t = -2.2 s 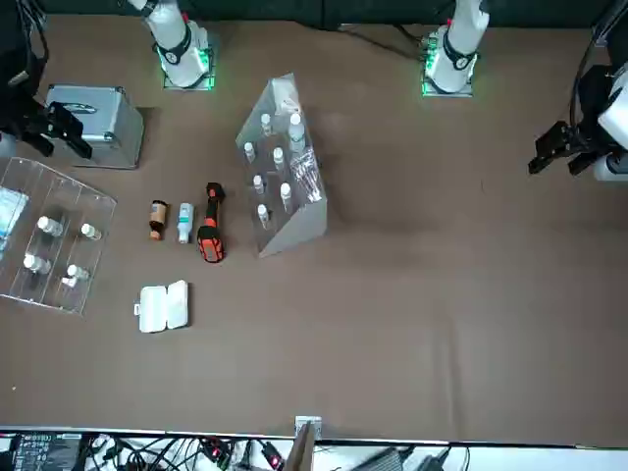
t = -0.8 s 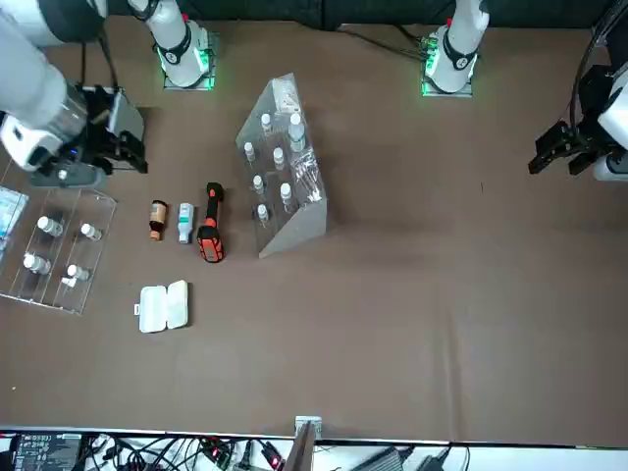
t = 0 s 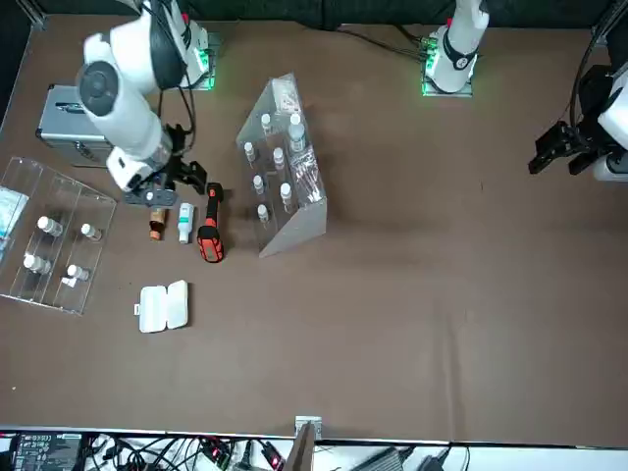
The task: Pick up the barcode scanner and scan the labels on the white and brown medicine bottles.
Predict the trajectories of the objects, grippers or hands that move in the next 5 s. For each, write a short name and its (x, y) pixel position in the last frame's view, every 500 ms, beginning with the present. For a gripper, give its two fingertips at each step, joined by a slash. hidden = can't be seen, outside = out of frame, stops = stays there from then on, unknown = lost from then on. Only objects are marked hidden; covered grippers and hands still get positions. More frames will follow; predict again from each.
orange and black barcode scanner: (211, 225) (211, 225) (211, 225) (211, 225) (211, 225) (211, 225) (211, 225) (211, 225) (208, 222) (201, 215) (182, 192)
left gripper: (203, 191)/(172, 190) (218, 197)/(189, 197) (221, 204)/(194, 203) (222, 209)/(197, 208) (224, 212)/(200, 211) (225, 214)/(202, 213) (224, 215)/(203, 214) (219, 215)/(206, 214) (215, 211)/(204, 210) (209, 203)/(196, 202) (188, 183)/(174, 182)

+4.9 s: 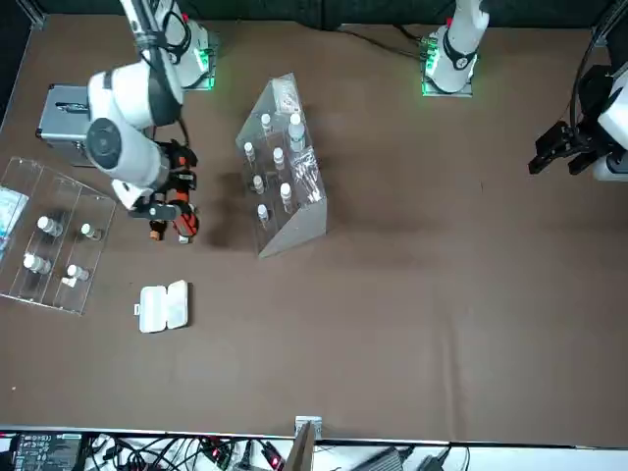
orange and black barcode scanner: (185, 194) (167, 184) (169, 181) (159, 179) (146, 177) (132, 176) (130, 176) (136, 179) (161, 197) (191, 216) (208, 219)
left gripper: (191, 184)/(178, 184) (174, 174)/(159, 173) (176, 171)/(161, 170) (166, 169)/(151, 168) (154, 168)/(138, 167) (141, 166)/(126, 165) (138, 167)/(123, 166) (143, 170)/(128, 169) (168, 186)/(153, 186) (198, 204)/(184, 203) (214, 208)/(202, 207)

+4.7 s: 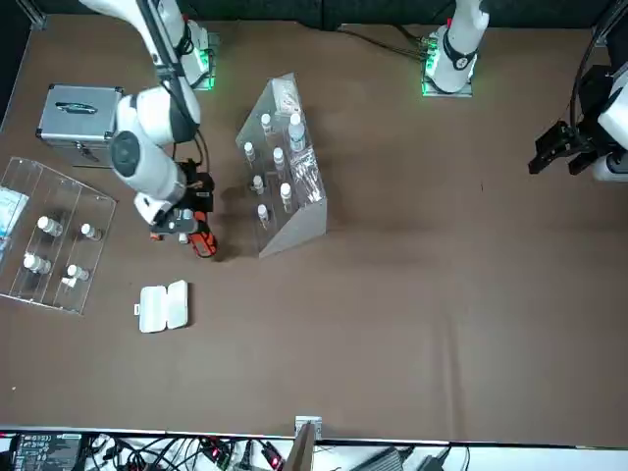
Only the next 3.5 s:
orange and black barcode scanner: (201, 220) (211, 219) stops
left gripper: (208, 208)/(194, 207) (217, 208)/(205, 207) (219, 207)/(207, 206) (226, 211)/(205, 210) (209, 215)/(179, 214) (166, 200)/(131, 198) (114, 175)/(76, 173) (78, 158)/(38, 156)

